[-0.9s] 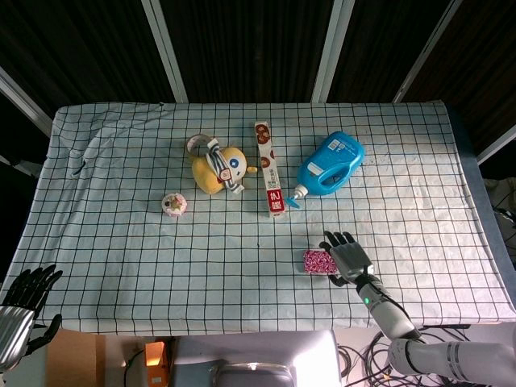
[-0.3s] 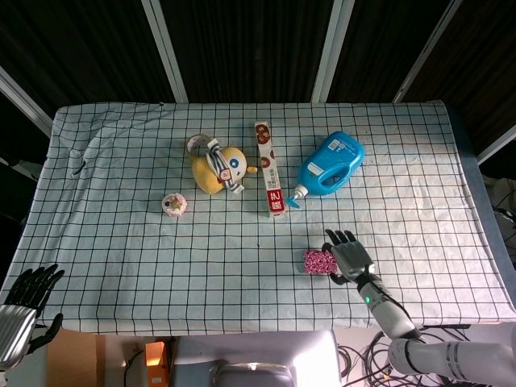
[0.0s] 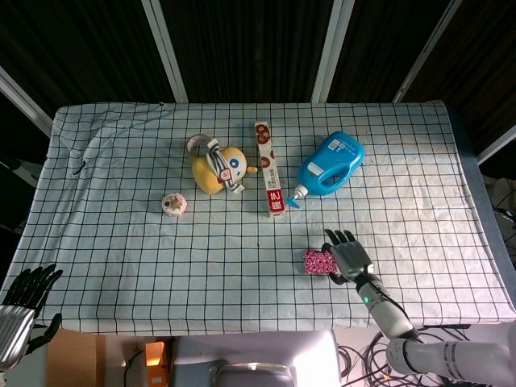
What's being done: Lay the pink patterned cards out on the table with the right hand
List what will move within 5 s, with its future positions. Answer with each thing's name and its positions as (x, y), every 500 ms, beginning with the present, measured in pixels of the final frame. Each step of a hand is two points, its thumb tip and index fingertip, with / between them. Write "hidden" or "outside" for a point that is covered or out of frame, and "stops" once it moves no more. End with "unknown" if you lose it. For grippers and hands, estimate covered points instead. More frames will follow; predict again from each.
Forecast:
pink patterned cards: (320, 261) (319, 262) (341, 244) (355, 243) hidden (357, 244) (357, 244) hidden hidden (357, 244) (357, 244)
pink patterned cards: hidden hidden (320, 262) (320, 262) (320, 262) (320, 262) (320, 262) (324, 252) (325, 238) (322, 232) (322, 232)
right robot hand: (330, 273)/(322, 250) (328, 273)/(321, 250) (350, 255)/(346, 234) (364, 255)/(359, 226) (346, 269)/(336, 236) (333, 274)/(323, 244) (329, 274)/(320, 249) (334, 265)/(326, 241) (333, 250)/(328, 227) (335, 249)/(329, 216) (381, 280)/(380, 238)

